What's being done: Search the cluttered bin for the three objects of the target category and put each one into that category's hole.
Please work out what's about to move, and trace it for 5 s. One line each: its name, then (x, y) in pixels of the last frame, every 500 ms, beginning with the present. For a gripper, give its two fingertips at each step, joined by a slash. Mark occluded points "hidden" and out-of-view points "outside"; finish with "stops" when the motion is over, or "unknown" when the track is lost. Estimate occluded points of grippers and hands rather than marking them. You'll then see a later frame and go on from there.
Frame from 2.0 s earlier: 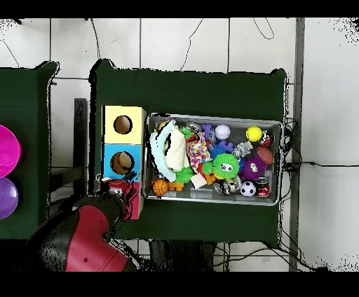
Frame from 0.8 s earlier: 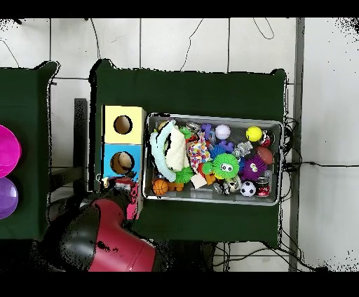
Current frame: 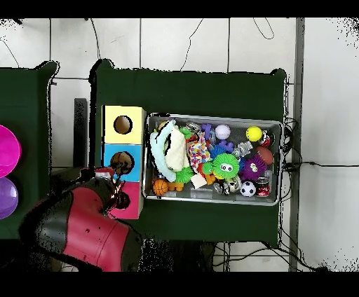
gripper: (122, 167)/(123, 180) (120, 168)/(121, 181) (120, 162)/(121, 175) (118, 159)/(120, 172) (119, 156)/(121, 168) (121, 153)/(123, 165) (123, 154)/(124, 166) (119, 156)/(121, 168) (110, 159)/(113, 171) (109, 160)/(112, 172) (111, 165)/(113, 177)

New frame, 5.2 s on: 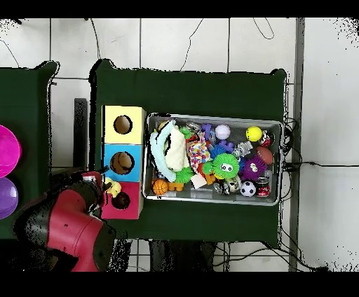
gripper: (111, 170)/(113, 182) (109, 177)/(111, 189) (113, 180)/(114, 192) (121, 184)/(122, 196) (122, 180)/(123, 192) (125, 181)/(126, 193) (124, 183)/(125, 194) (125, 184)/(126, 195) (125, 183)/(125, 194) (122, 182)/(123, 194) (121, 183)/(122, 193)

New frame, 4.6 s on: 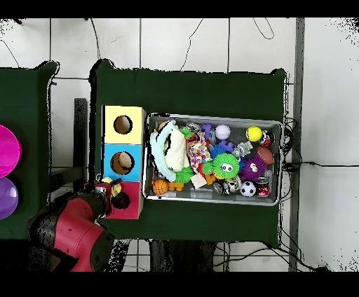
yellow plush duck keychain: (112, 187) (111, 186) (110, 185) (110, 185) (109, 184) (114, 184) (123, 187) (128, 192) (129, 198) (129, 207) (128, 210)
gripper: (122, 182)/(122, 194) (121, 184)/(121, 191) (119, 187)/(119, 187) (119, 187)/(119, 188) (118, 186)/(118, 187) (122, 186)/(122, 186) (133, 190)/(133, 191) (137, 195)/(137, 195) (139, 200)/(139, 201) (139, 211)/(139, 211) (137, 212)/(137, 212)

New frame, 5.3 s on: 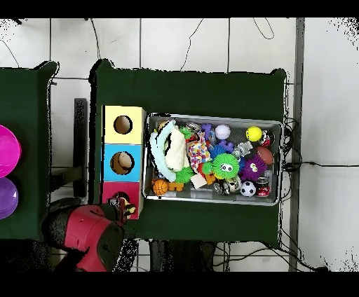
yellow plush duck keychain: (127, 207) (126, 206) (123, 205) (119, 204) (118, 204) (117, 204) (119, 204) (122, 202) stops
gripper: (136, 208)/(136, 208) (135, 206)/(135, 206) (131, 206)/(131, 206) (128, 204)/(128, 204) (127, 201)/(127, 206) (125, 198)/(125, 210) (126, 198)/(126, 210) (127, 197)/(127, 209) (129, 196)/(129, 208) (128, 195)/(129, 208) (124, 192)/(125, 204)

